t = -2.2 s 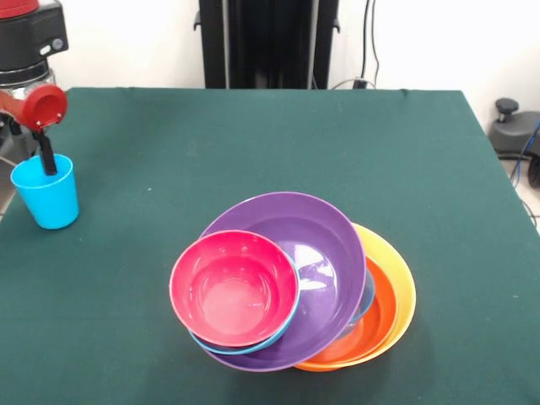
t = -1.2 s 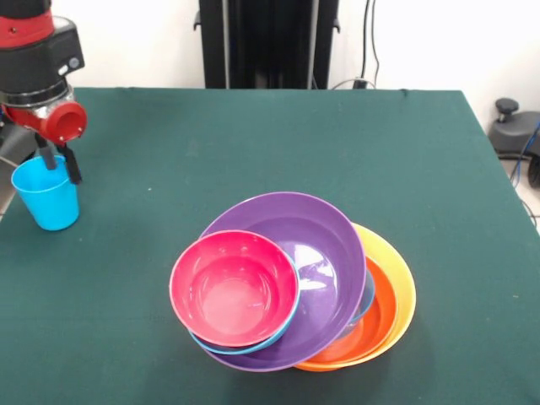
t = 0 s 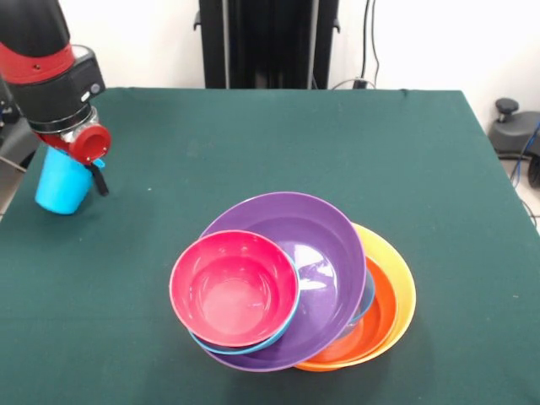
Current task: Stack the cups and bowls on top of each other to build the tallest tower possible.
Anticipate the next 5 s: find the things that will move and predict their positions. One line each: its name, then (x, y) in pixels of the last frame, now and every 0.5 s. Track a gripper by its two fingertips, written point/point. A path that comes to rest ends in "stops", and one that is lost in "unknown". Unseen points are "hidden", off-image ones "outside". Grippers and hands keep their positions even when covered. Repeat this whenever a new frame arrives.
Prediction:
blue plastic cup: (68, 178) (61, 175) (48, 160) (42, 141) (67, 134) (116, 159) (186, 182) (248, 190) (275, 178) (258, 149) (230, 95)
large purple plate: (278, 281) (278, 281) (278, 281) (278, 281) (278, 281) (280, 282) (286, 288) (310, 295) (339, 298) (323, 300) (316, 300)
pink bowl: (234, 289) (234, 289) (234, 289) (234, 289) (234, 289) (237, 291) (252, 302) (298, 320) (367, 324) (356, 316) (346, 316)
blue bowl: (240, 297) (240, 297) (240, 297) (240, 297) (240, 297) (242, 299) (257, 307) (297, 321) (362, 325) (354, 317) (344, 318)
gripper: (106, 196)/(92, 188) (90, 189)/(89, 189) (80, 183)/(80, 183) (64, 149)/(64, 149) (93, 138)/(93, 138) (146, 167)/(146, 167) (215, 191)/(215, 191) (280, 197)/(280, 197) (312, 188)/(312, 188) (299, 148)/(299, 148) (274, 108)/(274, 108)

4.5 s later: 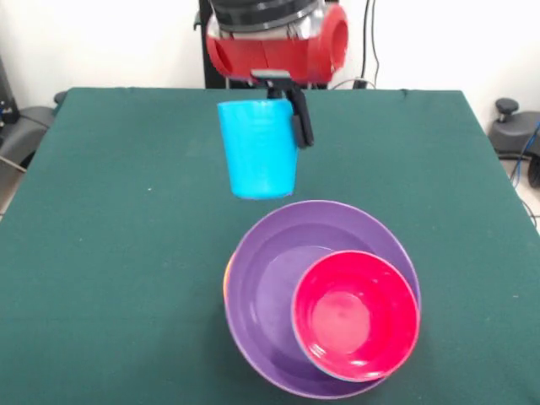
blue plastic cup: (258, 149) (230, 95) (264, 77) (298, 83) (301, 128) (295, 219) (271, 299) (253, 316) (255, 311) (261, 297) (289, 266)
large purple plate: (323, 300) (316, 300) (316, 300) (316, 300) (316, 300) (316, 300) (316, 300) (305, 298) (299, 297) (310, 299) (311, 299)
pink bowl: (356, 316) (346, 316) (345, 316) (345, 316) (345, 316) (345, 316) (344, 317) (313, 328) (292, 326) (301, 325) (302, 326)
blue bowl: (354, 317) (344, 318) (343, 318) (343, 318) (343, 318) (343, 318) (343, 318) (323, 328) (307, 331) (316, 332) (316, 332)
gripper: (290, 136)/(290, 136) (274, 93)/(274, 93) (322, 80)/(322, 80) (354, 95)/(354, 95) (353, 144)/(353, 144) (344, 236)/(344, 236) (315, 308)/(315, 308) (297, 320)/(297, 320) (296, 316)/(296, 316) (310, 298)/(310, 298) (335, 267)/(335, 267)

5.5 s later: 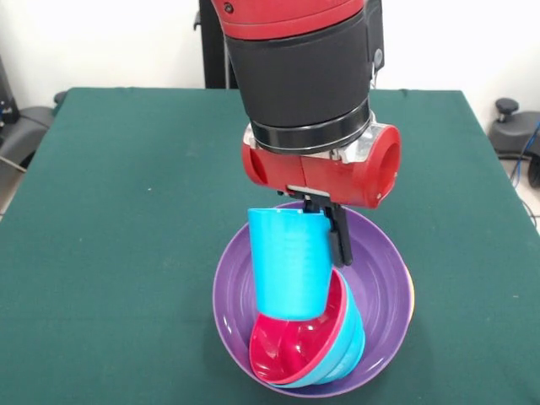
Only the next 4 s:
blue plastic cup: (290, 263) (289, 262) (303, 280) (308, 295) (306, 302) (298, 301) (278, 299) (270, 299) (270, 299)
pink bowl: (302, 326) (302, 326) (309, 329) (320, 328) (323, 325) (316, 323) (301, 321) (294, 320) (294, 320)
blue bowl: (316, 332) (316, 332) (319, 337) (325, 339) (326, 338) (320, 338) (308, 334) (304, 332) (304, 332)
gripper: (336, 266)/(336, 266) (336, 265)/(336, 265) (341, 275)/(341, 275) (371, 292)/(342, 284) (376, 293)/(335, 282) (363, 280)/(321, 269) (359, 193)/(310, 183) (389, 81)/(326, 73) outside

